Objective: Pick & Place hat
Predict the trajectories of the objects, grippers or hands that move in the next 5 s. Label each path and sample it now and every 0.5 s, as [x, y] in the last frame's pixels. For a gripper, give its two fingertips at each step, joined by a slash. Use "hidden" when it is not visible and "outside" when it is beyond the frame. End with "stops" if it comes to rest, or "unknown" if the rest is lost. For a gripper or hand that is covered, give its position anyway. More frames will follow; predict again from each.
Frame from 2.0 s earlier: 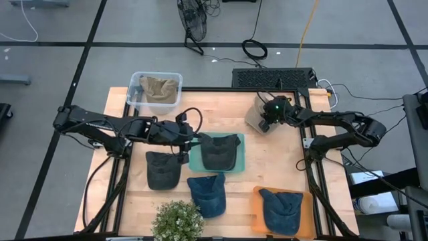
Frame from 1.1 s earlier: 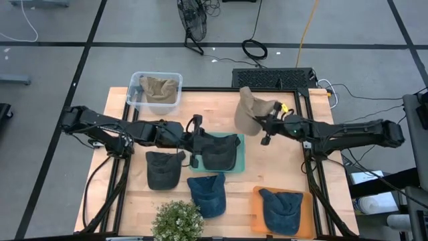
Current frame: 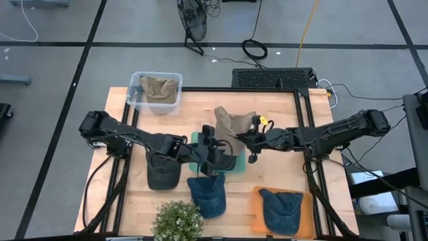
tan cap: [233, 130] [233, 133] [232, 133] [232, 133] [232, 133] [232, 137] [231, 140] [230, 143] [230, 145] stops
robot's left gripper: [225, 144]/[225, 149] [225, 143]/[225, 151] [226, 138]/[226, 153] [224, 138]/[225, 151] [226, 136]/[226, 148] [229, 140]/[229, 153] [231, 138]/[230, 151] [226, 143]/[224, 155] [216, 156]/[214, 169] [202, 162]/[202, 175] [194, 161]/[196, 173]
robot's right gripper: [235, 135]/[235, 135] [235, 137]/[235, 137] [235, 138]/[235, 138] [235, 138]/[235, 138] [234, 139]/[234, 139] [235, 142]/[235, 142] [234, 146]/[234, 146] [233, 152]/[233, 152] [235, 149]/[235, 149] [235, 148]/[235, 148] [233, 151]/[233, 151]

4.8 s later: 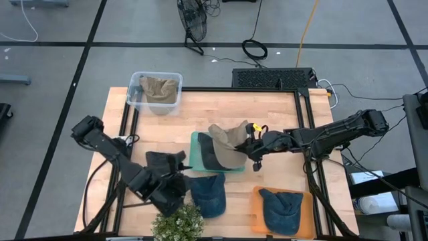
tan cap: [229, 144] [226, 149] [226, 147] [225, 144] [225, 142] [225, 140] [225, 138] [225, 136] [223, 131] [210, 116] [188, 97]
robot's left gripper: [193, 166]/[194, 179] [216, 156]/[216, 170] [227, 144]/[225, 158] [230, 140]/[229, 152] [227, 138]/[227, 150] [224, 141]/[224, 147] [227, 143]/[227, 147] [228, 139]/[228, 146] [226, 140]/[226, 142] [212, 126]/[212, 126] [183, 103]/[183, 104]
robot's right gripper: [234, 148]/[234, 148] [232, 154]/[232, 154] [232, 153]/[232, 153] [229, 151]/[229, 151] [229, 148]/[229, 148] [229, 146]/[229, 146] [229, 146]/[229, 146] [229, 145]/[229, 145] [228, 146]/[228, 145] [237, 147]/[237, 144] [243, 146]/[243, 143]

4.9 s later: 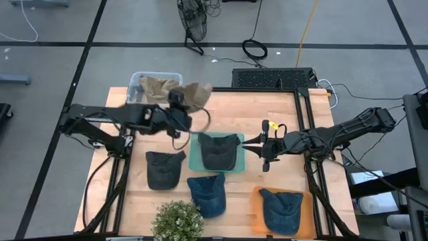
tan cap: [190, 98] [180, 93] [171, 89] [161, 84] [160, 87] [160, 88] stops
robot's left gripper: [190, 108]/[190, 108] [167, 95]/[167, 96] [158, 87]/[158, 87] [154, 90]/[154, 91] [154, 93]/[154, 94] [154, 96]/[154, 96] [155, 96]/[154, 102] [156, 96]/[156, 102] [162, 101]/[162, 105] [166, 111]/[167, 113] [187, 128]/[187, 129]

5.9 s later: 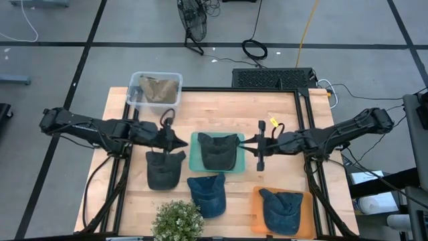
robot's left gripper: [188, 144]/[188, 144] [185, 148]/[185, 154] [181, 148]/[180, 154] [189, 142]/[188, 148] [189, 135]/[189, 142] [179, 111]/[180, 118] [180, 120]/[181, 127] [180, 128]/[180, 134] [185, 142]/[184, 149] stops
robot's right gripper: [239, 145]/[239, 142] [235, 138]/[236, 136] [235, 139]/[236, 137] [235, 156]/[234, 149] [220, 163]/[219, 156] [209, 179]/[207, 172] [208, 191]/[207, 184] [208, 198]/[207, 192] [209, 199]/[208, 191] [210, 197]/[210, 190] [212, 196]/[211, 189]

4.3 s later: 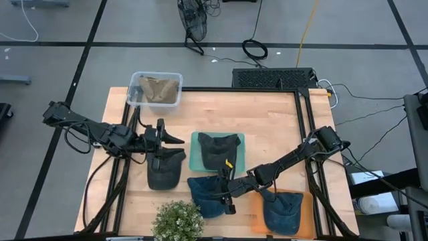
blue cap: [208, 195] [208, 195] [208, 195] [207, 195] [208, 194] [223, 201] [261, 212] [272, 214] [277, 214] [281, 214] [281, 214]
robot's right gripper: [210, 198]/[209, 191] [211, 197]/[210, 189] [211, 196]/[211, 189] [210, 198]/[209, 192] [209, 196]/[209, 196] [223, 202]/[223, 202] [263, 214]/[263, 214] [285, 219]/[285, 218] [289, 215]/[289, 215] [286, 216]/[285, 212] [282, 212]/[281, 206]

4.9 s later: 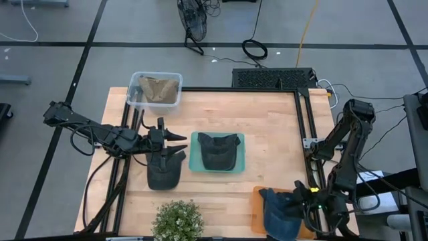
robot's right gripper: [285, 215]/[283, 208] [273, 216]/[272, 210] [272, 216]/[271, 209] [260, 211]/[257, 203] [254, 195]/[253, 187] [278, 209]/[280, 200] [276, 217]/[280, 204] [276, 211]/[279, 200] [278, 204]/[278, 203] [280, 214]/[280, 214] [275, 207]/[276, 205]

